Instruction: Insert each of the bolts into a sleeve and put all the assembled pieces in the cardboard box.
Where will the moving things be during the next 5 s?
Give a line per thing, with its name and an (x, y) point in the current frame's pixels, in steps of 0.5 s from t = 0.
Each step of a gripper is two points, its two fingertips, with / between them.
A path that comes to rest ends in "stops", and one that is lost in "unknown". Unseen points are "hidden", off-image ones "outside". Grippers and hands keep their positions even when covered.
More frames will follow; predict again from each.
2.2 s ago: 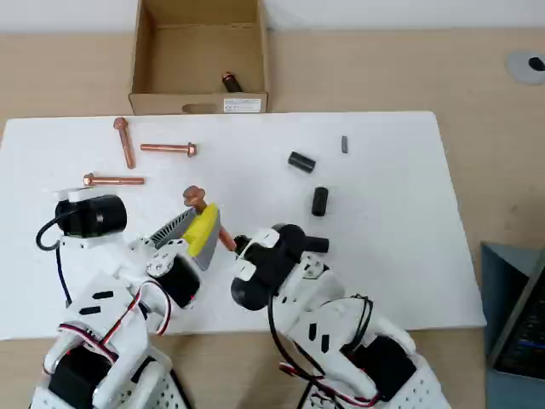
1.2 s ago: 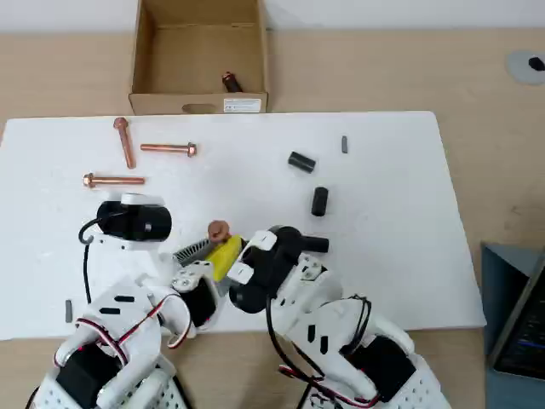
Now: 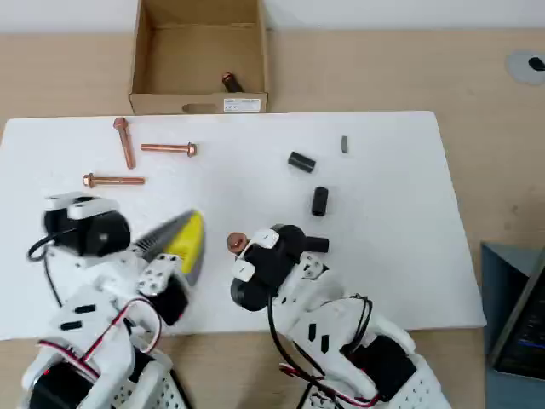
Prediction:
copper bolt: (244, 252) (265, 224) (277, 187) hidden hidden hidden hidden hidden hidden (219, 83) (219, 83)
black sleeve: (245, 254) (266, 227) (277, 193) hidden hidden hidden hidden hidden hidden (219, 89) (219, 89)
left gripper: (192, 210)/(199, 213) (149, 224)/(156, 225) (118, 240)/(124, 240) (120, 245)/(126, 245) stops
right gripper: (239, 257)/(253, 245) (257, 230)/(274, 221) (265, 194)/(285, 187) (245, 126)/(262, 118) (225, 80)/(240, 72) (213, 79)/(228, 70) (213, 86)/(229, 77) (216, 83)/(235, 71) (218, 80)/(240, 65) (246, 93)/(267, 78) (267, 118)/(286, 101)

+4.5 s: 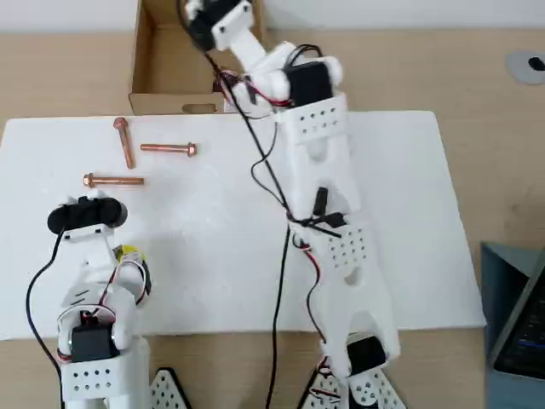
left gripper: (121, 248)/(128, 248) (121, 248)/(128, 248) (121, 248)/(128, 248) (121, 248)/(128, 248) (121, 248)/(128, 248) (121, 248)/(128, 248) (121, 248)/(128, 248) (120, 248)/(127, 248) (120, 248)/(127, 248) (110, 220)/(119, 220) (98, 186)/(109, 185)
right gripper: (246, 93)/(267, 78) (267, 118)/(286, 101) (285, 143)/(303, 125) (292, 167)/(307, 147) (294, 171)/(308, 151) (298, 171)/(309, 154) (303, 170)/(313, 155) (310, 169)/(321, 154) (318, 167)/(330, 154) (323, 183)/(336, 171) (327, 204)/(341, 193)

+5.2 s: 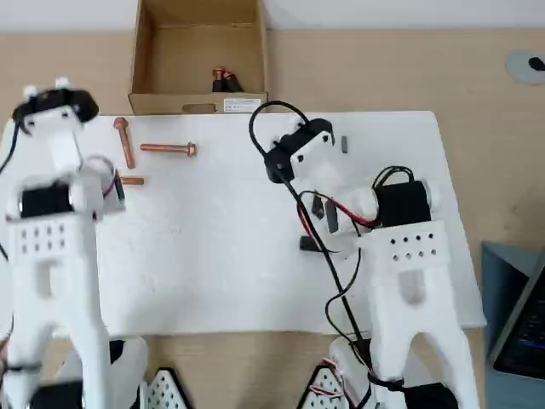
copper bolt: (125, 142) (125, 142) (125, 142) (125, 142) (125, 143) (125, 143) (109, 135) (97, 105) (84, 72) (97, 122) (110, 172)
copper bolt: (113, 181) (113, 181) (113, 181) (113, 181) (113, 181) (113, 181) (114, 189) (117, 204) stops
left gripper: (94, 172)/(106, 171) (97, 150)/(116, 148) (103, 140)/(125, 138) (109, 139)/(129, 137) (113, 138)/(130, 136) (118, 136)/(131, 135) (102, 127)/(115, 126) (88, 92)/(103, 90) (73, 51)/(89, 48) (86, 104)/(103, 101) (100, 157)/(117, 154)
right gripper: (329, 212)/(343, 202) (343, 223)/(358, 214) (349, 230)/(364, 221) (348, 232)/(364, 223) (348, 232)/(364, 223) (348, 233)/(364, 223) (353, 231)/(369, 221) (360, 231)/(378, 222) (353, 240)/(374, 232) (341, 237)/(361, 230) (329, 235)/(349, 228)

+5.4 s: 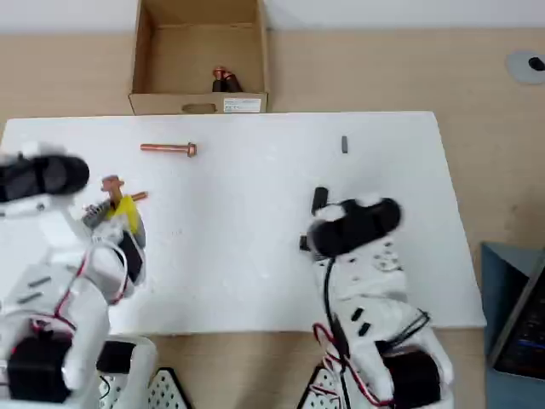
copper bolt: (121, 211) (149, 217) (178, 220) (201, 219) (207, 217) (213, 215) (219, 225) (224, 243) (241, 255) (239, 254) (250, 246)
left gripper: (111, 199)/(129, 196) (136, 204)/(154, 201) (165, 206)/(182, 203) (188, 204)/(205, 201) (195, 202)/(212, 199) (202, 199)/(219, 196) (208, 214)/(225, 211) (213, 240)/(231, 238) (225, 244)/(244, 251) (209, 229)/(245, 233) (151, 205)/(158, 207)
right gripper: (319, 233)/(339, 227) (267, 247)/(284, 237) (235, 257)/(250, 245) (233, 260)/(248, 247) (232, 260)/(247, 248) (232, 261)/(246, 248) (232, 261)/(246, 248) (232, 262)/(247, 249) (236, 260)/(250, 247) (236, 260)/(250, 247) (242, 254)/(257, 242)

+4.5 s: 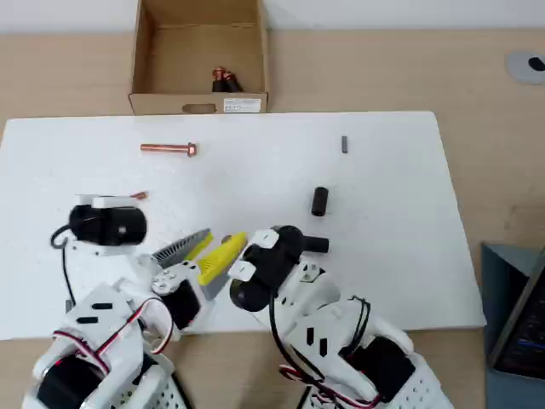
copper bolt: (239, 254) (250, 246) (275, 218) hidden hidden hidden hidden hidden hidden (226, 107) (226, 107)
black sleeve: hidden (250, 250) (275, 223) hidden hidden hidden hidden hidden hidden hidden hidden
left gripper: (209, 229)/(245, 233) (151, 205)/(158, 207) (116, 234)/(123, 234) (124, 251)/(131, 251) stops
right gripper: (236, 260)/(250, 247) (242, 254)/(257, 242) (264, 228)/(284, 219) (259, 134)/(277, 126) (239, 101)/(256, 92) (222, 82)/(237, 72) (222, 94)/(239, 80) (220, 85)/(242, 68) (228, 84)/(249, 67) (248, 95)/(269, 78) (272, 126)/(290, 107)

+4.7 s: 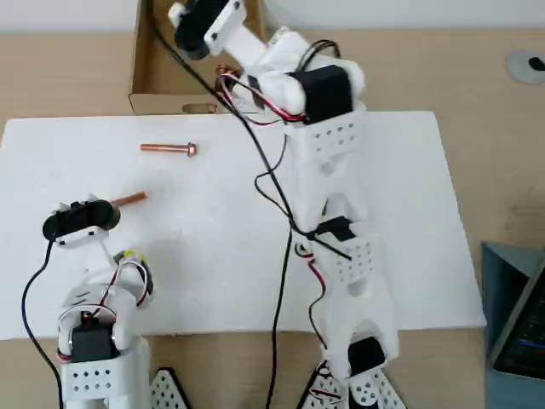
left gripper: (124, 252)/(131, 252) (124, 252)/(131, 252) (124, 252)/(131, 252) (124, 252)/(131, 252) (124, 252)/(131, 252) (124, 252)/(131, 252) (124, 252)/(131, 252) (124, 252)/(131, 252) (124, 252)/(131, 252) (118, 237)/(126, 236) (111, 217)/(120, 217)
right gripper: (258, 100)/(278, 83) (282, 143)/(298, 124) (305, 187)/(318, 165) (329, 231)/(338, 206) (314, 251)/(319, 227) (311, 255)/(315, 234) (310, 251)/(314, 234) (310, 224)/(315, 208) (313, 193)/(322, 178) (333, 201)/(346, 188) (358, 219)/(373, 208)

